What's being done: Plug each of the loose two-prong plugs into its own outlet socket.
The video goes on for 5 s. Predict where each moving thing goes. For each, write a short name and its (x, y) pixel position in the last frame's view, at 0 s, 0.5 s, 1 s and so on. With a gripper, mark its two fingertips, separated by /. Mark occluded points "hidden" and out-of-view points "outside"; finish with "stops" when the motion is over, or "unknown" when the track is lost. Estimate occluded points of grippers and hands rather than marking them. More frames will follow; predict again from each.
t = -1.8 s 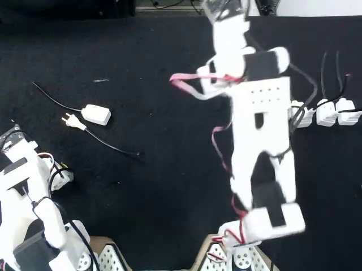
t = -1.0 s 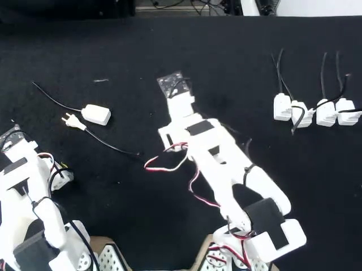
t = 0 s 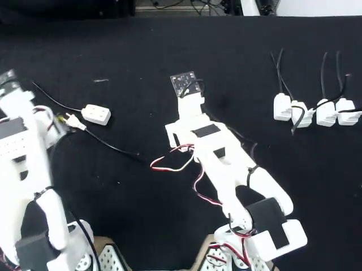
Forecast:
white outlet socket with black cord: (96, 115) (96, 113) (96, 111) (92, 111) (86, 111) (96, 132) (105, 153) (115, 174) (106, 174) (102, 174) (102, 174)
left gripper: (51, 120)/(60, 115) (60, 115)/(69, 116) (68, 109)/(79, 117) (72, 105)/(80, 113) (74, 102)/(77, 106) (87, 120)/(90, 122) (100, 138)/(104, 139) (113, 155)/(118, 156) (105, 153)/(116, 153) (95, 156)/(109, 156) (71, 153)/(87, 151)
right gripper: (184, 133)/(195, 130) (184, 134)/(195, 131) (184, 134)/(195, 131) (184, 134)/(195, 132) (184, 134)/(195, 132) (187, 133)/(198, 131) (189, 132)/(200, 130) stops

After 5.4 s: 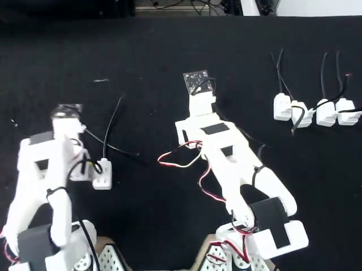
white outlet socket with black cord: (102, 174) (123, 171) (122, 173) (122, 173) (123, 176) stops
white two-prong plug with black cord: (75, 122) (75, 122) (75, 122) (75, 122) (75, 122) (75, 122) (75, 122) (74, 120) (71, 115) (64, 108) (71, 128)
left gripper: (78, 164)/(93, 164) (113, 167)/(128, 173) (81, 152)/(96, 153) (62, 157)/(72, 164) (62, 168)/(67, 172) (66, 152)/(67, 160) (69, 129)/(67, 142) (71, 115)/(67, 129) (71, 113)/(67, 120) (64, 105)/(59, 110) (72, 124)/(67, 128)

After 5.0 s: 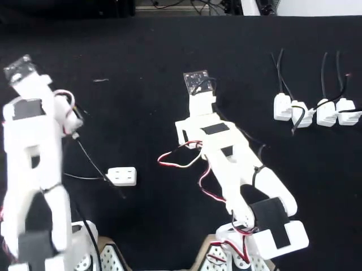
white two-prong plug with black cord: (71, 128) (115, 143) (147, 153) (160, 157) (161, 156) (161, 156) (161, 156) (161, 156) (161, 156) (162, 149) (168, 134)
left gripper: (72, 124)/(67, 128) (118, 140)/(111, 141) (154, 151)/(144, 151) (170, 148)/(151, 148) (141, 135)/(122, 134) (105, 150)/(87, 154) (106, 154)/(89, 158) stops
right gripper: (192, 131)/(203, 129) (203, 128)/(214, 126) (234, 135)/(246, 134) (230, 151)/(242, 149) (224, 152)/(236, 150) (196, 155)/(208, 149) (164, 156)/(176, 148) (156, 157)/(169, 150) (157, 158)/(166, 154) (159, 152)/(167, 149) (166, 138)/(173, 134)

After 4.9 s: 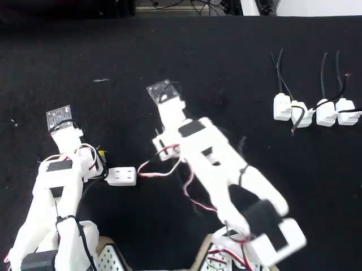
white two-prong plug with black cord: (164, 140) (188, 121) (181, 174) (178, 193) (178, 193) (178, 193) (174, 197) (177, 197) (182, 195) (186, 192) (184, 192)
right gripper: (161, 145)/(169, 141) (188, 125)/(193, 119) (181, 178)/(184, 170) (178, 197)/(181, 190) (178, 196)/(181, 189) (178, 196)/(181, 189) (174, 201)/(177, 194) (177, 201)/(180, 194) (181, 199)/(185, 191) (185, 196)/(189, 189) (183, 196)/(187, 189)

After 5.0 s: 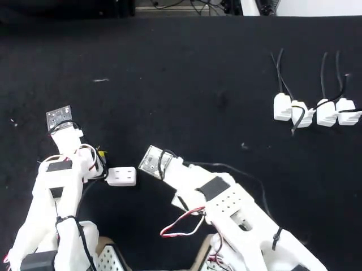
white two-prong plug with black cord: (184, 192) (184, 193) (184, 193) (166, 181) (148, 170) (135, 162) (131, 159) (126, 157) (123, 159) (124, 163) (130, 164)
left gripper: (106, 152)/(89, 156) (106, 152)/(89, 156) (106, 152)/(89, 156) (99, 150)/(81, 155) (93, 148)/(74, 154) (93, 145)/(71, 152) (101, 141)/(76, 148) (105, 141)/(81, 148) (108, 140)/(84, 145) (111, 139)/(87, 144) (120, 142)/(96, 145)
right gripper: (183, 196)/(187, 189) (183, 197)/(187, 190) (183, 196)/(187, 189) (165, 185)/(169, 178) (146, 174)/(151, 167) (134, 166)/(139, 159) (130, 163)/(135, 157) (124, 161)/(130, 154) (121, 163)/(126, 156) (122, 167)/(127, 160) (128, 168)/(134, 161)

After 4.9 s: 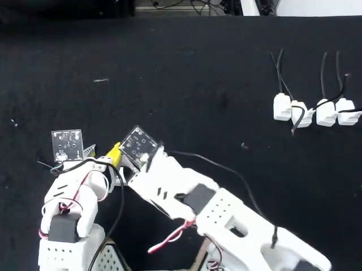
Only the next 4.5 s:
white two-prong plug with black cord: (129, 164) (130, 165) (131, 167) (132, 169) (159, 171) (159, 171) (159, 171) (157, 172) (143, 163) (127, 160)
left gripper: (120, 142)/(96, 145) (120, 143)/(96, 145) (121, 144)/(97, 146) (123, 146)/(99, 148) (105, 143)/(81, 149) (105, 143)/(81, 149) (105, 143)/(81, 149) (105, 143)/(81, 149) (104, 141)/(80, 147) (108, 140)/(84, 146)
right gripper: (127, 168)/(132, 161) (128, 169)/(134, 162) (128, 170)/(135, 163) (128, 171)/(137, 162) (150, 163)/(162, 153) (153, 172)/(163, 164) (156, 174)/(163, 169) (155, 175)/(161, 170) (141, 167)/(147, 161) (125, 164)/(130, 158)

